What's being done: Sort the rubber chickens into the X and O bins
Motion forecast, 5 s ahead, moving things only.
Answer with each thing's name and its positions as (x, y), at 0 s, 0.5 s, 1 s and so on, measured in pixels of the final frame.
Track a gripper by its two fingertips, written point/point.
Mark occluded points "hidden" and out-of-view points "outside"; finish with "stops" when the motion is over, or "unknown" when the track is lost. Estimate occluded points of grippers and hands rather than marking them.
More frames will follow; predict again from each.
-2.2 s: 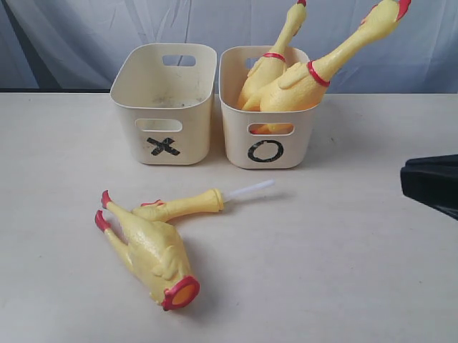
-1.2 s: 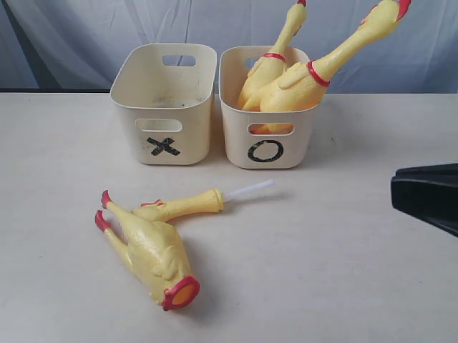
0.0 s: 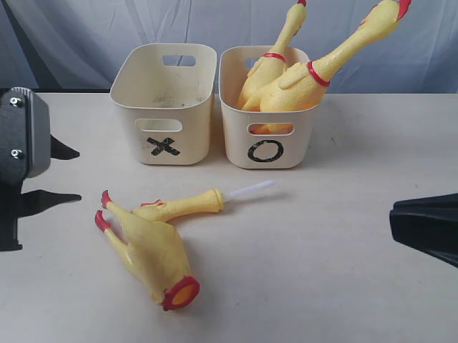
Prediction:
headless rubber chicken body: (152, 252) (152, 252) (152, 252) (157, 251) (166, 225) (176, 177) (173, 62) (163, 18) (164, 37) (165, 56) (169, 74)
robot's left gripper: (75, 154)/(76, 197) (109, 189)/(92, 226) (123, 195)/(106, 229) (135, 201)/(123, 224) (132, 214)/(127, 224) (123, 165)/(124, 177) (126, 60)/(135, 68) (136, 44)/(144, 47) (132, 55)/(139, 57) (135, 88)/(142, 90) (130, 93)/(145, 97)
robot's right gripper: (394, 222)/(395, 221) (394, 224)/(395, 224) (394, 226)/(394, 225) (394, 226)/(394, 225) (394, 226)/(394, 225) (394, 228)/(395, 227) stops

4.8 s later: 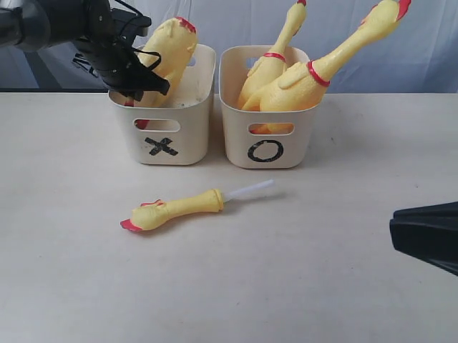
headless rubber chicken body: (165, 67) (174, 85) (182, 102) stops
rubber chicken head and neck with white tube: (187, 207) (187, 207) (187, 207) (187, 207) (187, 207) (187, 207) (187, 207) (187, 207) (186, 205) (180, 205) (178, 175)
robot's left gripper: (134, 95)/(140, 97) (128, 91)/(149, 97) (117, 70)/(138, 77) (113, 71)/(113, 72) (147, 122)/(148, 122) (165, 199)/(166, 199) (185, 194)/(187, 224) (192, 188)/(194, 217) (187, 196)/(190, 215) (182, 209)/(183, 222) (176, 180)/(178, 192)

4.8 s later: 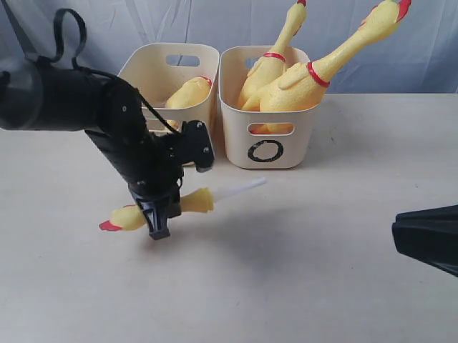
rubber chicken head and neck with white tube: (172, 207) (187, 129) (182, 43) (161, 23) (161, 47) (161, 81) (160, 101) stops
robot's left gripper: (175, 203)/(177, 215) (187, 126)/(192, 138) (193, 21)/(203, 32) (157, 3)/(169, 11) (164, 48)/(174, 53) (151, 64)/(174, 76) (147, 54)/(176, 69) (137, 31)/(167, 52) (134, 26)/(163, 49) outside/(154, 15) outside
robot's right gripper: (397, 234)/(398, 234) (397, 234)/(398, 234) (397, 234)/(398, 234) (397, 234)/(398, 234) (397, 234)/(398, 234) (397, 235)/(397, 234) (397, 235)/(397, 234) (397, 230)/(397, 229) (396, 231)/(396, 230) (457, 195)/(457, 195) outside

